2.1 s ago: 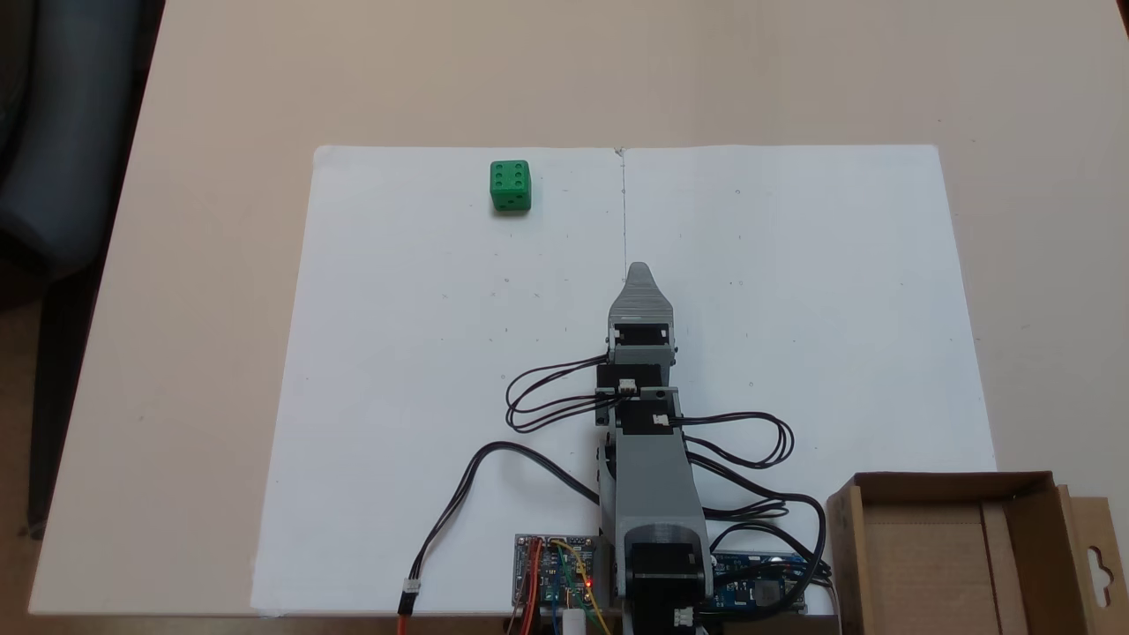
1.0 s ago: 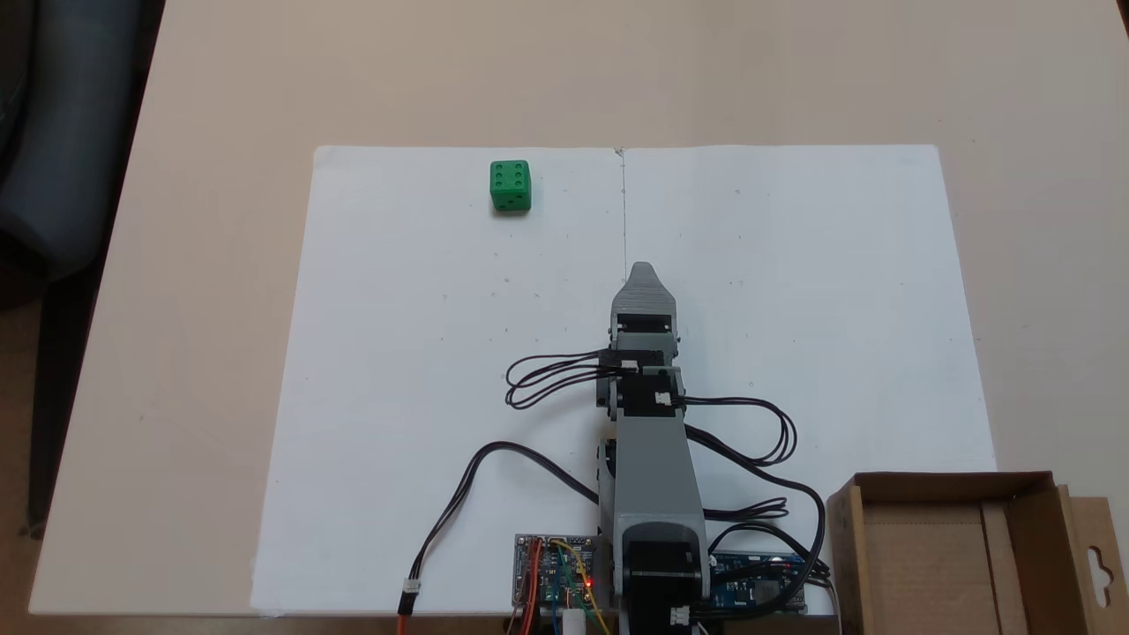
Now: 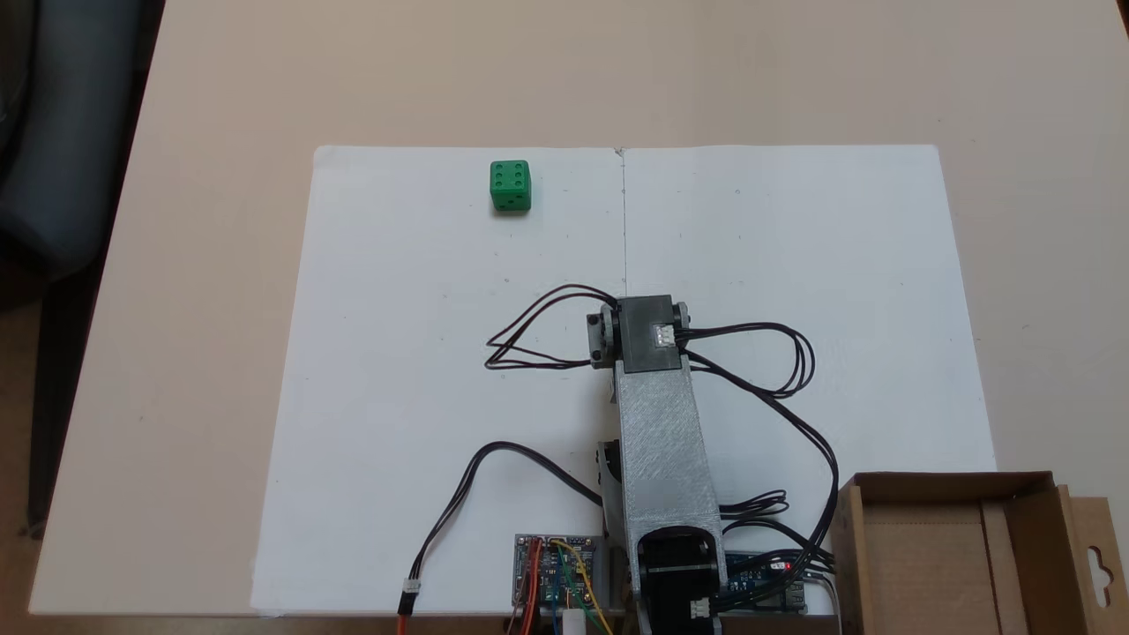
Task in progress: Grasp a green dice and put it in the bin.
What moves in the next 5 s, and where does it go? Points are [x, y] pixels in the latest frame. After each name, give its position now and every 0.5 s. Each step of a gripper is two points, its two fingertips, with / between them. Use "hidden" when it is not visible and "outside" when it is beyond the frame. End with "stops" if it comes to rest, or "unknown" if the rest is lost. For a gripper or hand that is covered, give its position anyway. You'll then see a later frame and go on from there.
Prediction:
gripper: [616, 256]/[619, 321] [630, 204]/[630, 276] [638, 142]/[636, 218] [629, 127]/[629, 204] [557, 104]/[564, 179] [502, 100]/[509, 170] [471, 81]/[477, 149] [470, 98]/[475, 161] [488, 65]/[487, 128] [492, 82]/[488, 141] [493, 87]/[487, 145]

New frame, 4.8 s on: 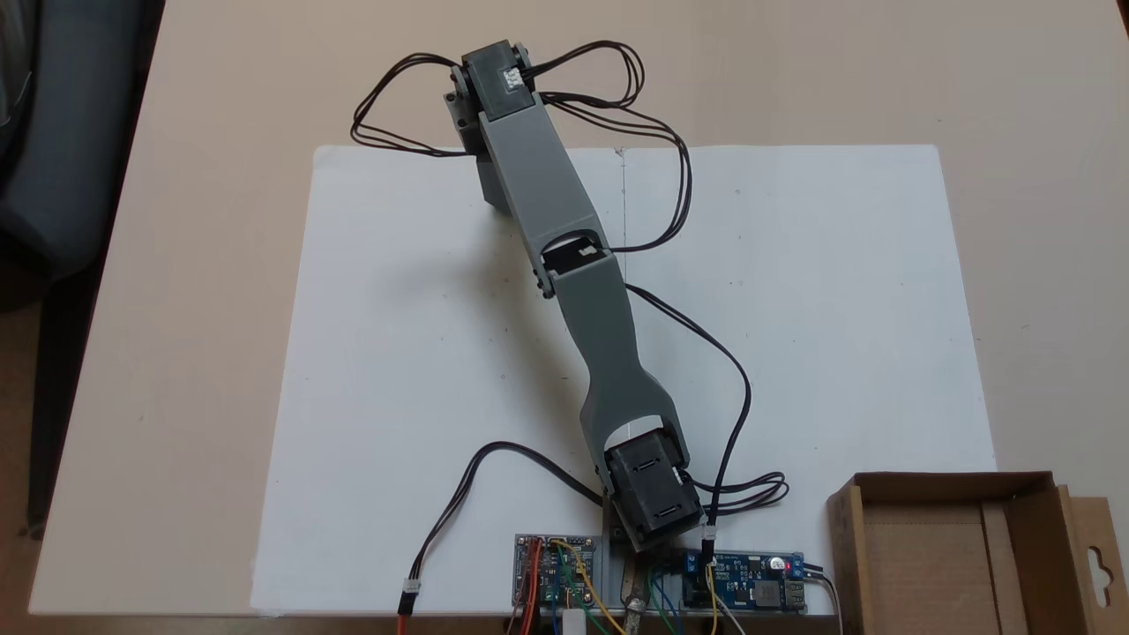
gripper: [495, 99]/[491, 156] [492, 87]/[486, 144] [495, 77]/[488, 134] [489, 88]/[483, 143] [490, 91]/[483, 146] [493, 108]/[486, 160] [491, 134]/[487, 166] [493, 138]/[490, 165] [474, 46]/[469, 80] [591, 50]/[579, 82] [818, 98]/[795, 129]

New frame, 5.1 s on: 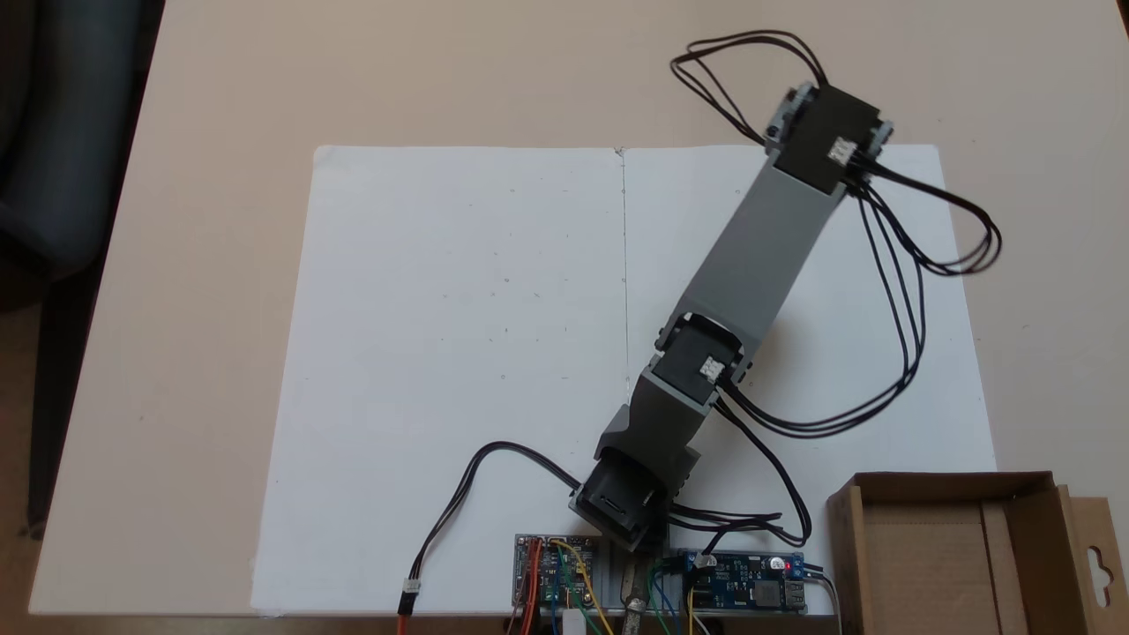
gripper: [857, 117]/[832, 148] [1033, 293]/[993, 312] [1087, 477]/[1041, 486] [1022, 540]/[982, 546] [1062, 535]/[990, 547] [1073, 502]/[1002, 520] [988, 189]/[937, 245] [706, 44]/[699, 115] [630, 7]/[630, 81] [655, 32]/[646, 103] [652, 69]/[647, 127]

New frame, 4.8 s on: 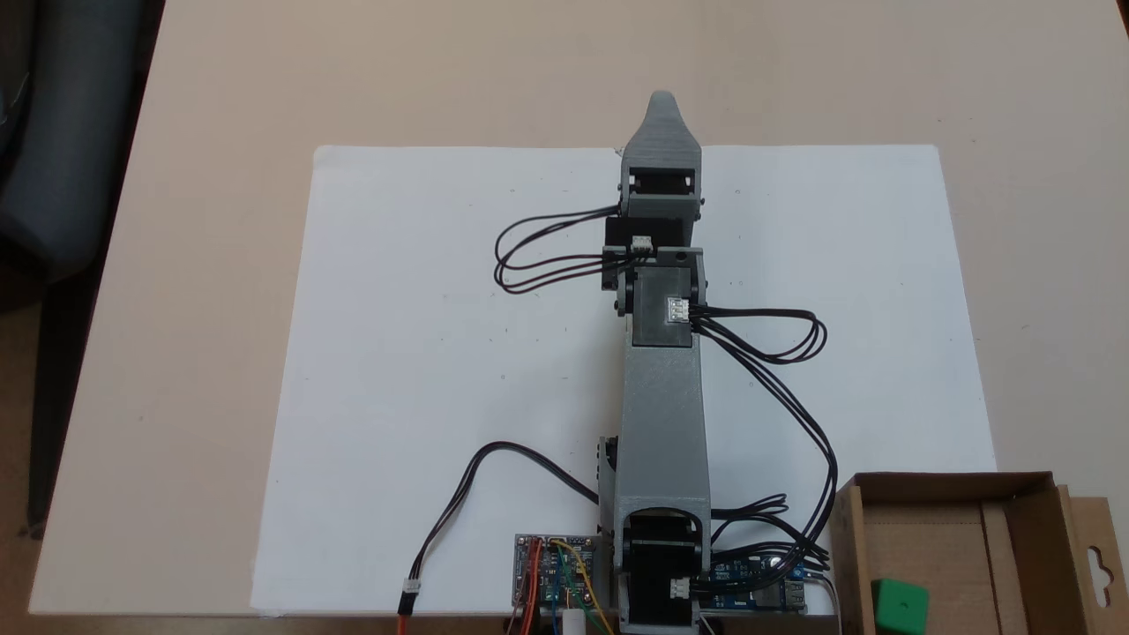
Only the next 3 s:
gripper: [658, 38]/[648, 102] [640, 128]/[639, 180] [631, 181]/[638, 220] [634, 197]/[643, 214] [641, 224]/[650, 209] [641, 228]/[650, 210] [652, 222]/[651, 208]

